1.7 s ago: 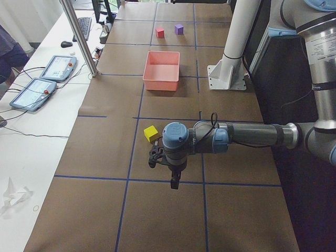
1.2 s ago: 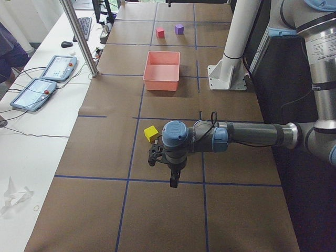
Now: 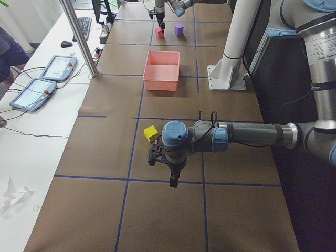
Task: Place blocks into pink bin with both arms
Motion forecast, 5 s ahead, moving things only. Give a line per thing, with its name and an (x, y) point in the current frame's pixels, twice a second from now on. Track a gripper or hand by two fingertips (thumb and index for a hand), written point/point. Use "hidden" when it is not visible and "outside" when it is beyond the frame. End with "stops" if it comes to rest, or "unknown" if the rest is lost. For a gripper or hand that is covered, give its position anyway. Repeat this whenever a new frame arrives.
red cube: (160, 33) (158, 32) (157, 31) (157, 40) (159, 55) (161, 69) (158, 71) (155, 73) (152, 74) stops
robot's left gripper: (176, 184)/(179, 165) (176, 184)/(180, 166) (176, 185)/(180, 166) (176, 184)/(180, 166) (171, 180)/(175, 161) (155, 163)/(162, 145) (143, 153)/(153, 138) (144, 137)/(155, 126) (142, 137)/(154, 127) (145, 139)/(156, 130) (150, 138)/(160, 128)
robot's right gripper: (165, 33)/(162, 28) (165, 37)/(162, 32) (162, 36)/(160, 32) (158, 39)/(157, 36) (156, 49)/(158, 45) (161, 56)/(165, 51) (164, 50)/(166, 43) (161, 36)/(160, 30) (159, 25)/(157, 19) stops

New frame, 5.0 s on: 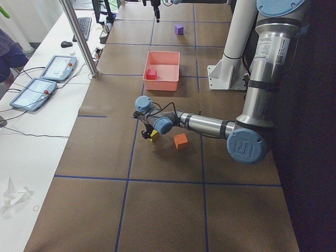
yellow cube: (153, 134) (151, 128) (148, 116) (142, 90) (151, 86) (161, 82) (164, 81) stops
robot's left gripper: (150, 138)/(161, 128) (152, 136)/(161, 128) (148, 122)/(154, 116) (145, 94)/(149, 87) (158, 69)/(160, 63) (165, 67)/(167, 58) (165, 67)/(167, 57) (165, 67)/(167, 57) (165, 68)/(168, 58) (164, 73)/(169, 64) (157, 84)/(165, 75)
robot's right gripper: (160, 23)/(158, 17) (160, 23)/(158, 17) (162, 22)/(160, 16) (168, 17)/(164, 11) (176, 16)/(172, 12) (182, 20)/(177, 16) (184, 26)/(180, 22) (186, 30)/(181, 25) (184, 32)/(181, 29) (177, 35)/(176, 33) (170, 40)/(170, 37)

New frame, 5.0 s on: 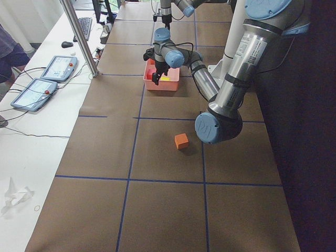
orange cube: (181, 141) (181, 141) (181, 141) (181, 141) (181, 141) (181, 141) (181, 141) (181, 142) (179, 133) (176, 117) (172, 94)
human hand on the left: outside outside outside (6, 64)/(8, 68) (13, 61)/(15, 66) (18, 58)/(20, 64) outside outside outside (16, 38)/(18, 43) (15, 45)/(17, 50)
human hand on the right: outside outside outside outside outside outside outside outside outside (11, 19)/(10, 23) (24, 23)/(26, 25)
robot's left gripper: (157, 85)/(165, 76) (152, 99)/(163, 91) (156, 114)/(168, 106) (168, 133)/(174, 121) (174, 140)/(173, 126) (180, 144)/(178, 131) (181, 150)/(179, 137) (181, 151)/(180, 139) (181, 144)/(181, 136) (172, 122)/(173, 114) (164, 91)/(165, 84)
robot's right gripper: (170, 41)/(170, 38) (172, 49)/(173, 45) (175, 56)/(177, 49) (172, 47)/(173, 41) (169, 41)/(170, 35) (170, 40)/(170, 34) (170, 40)/(171, 34) (170, 40)/(171, 34) (170, 40)/(171, 34) (169, 38)/(168, 31) (165, 27)/(163, 21)

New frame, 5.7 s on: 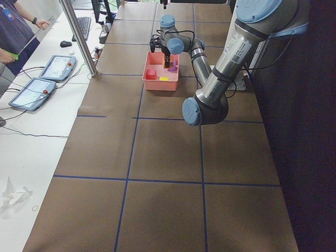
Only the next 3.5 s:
orange cube: (168, 62) (169, 67) (170, 71) stops
robot's left gripper: (168, 68)/(168, 62) (166, 64)/(166, 56) (162, 72)/(165, 62) (141, 97)/(148, 87) (136, 138)/(145, 124) (155, 169)/(162, 152) (164, 181)/(169, 163) (165, 182)/(169, 163)
robot's right gripper: (167, 10)/(164, 5) (172, 3)/outside outside outside stops

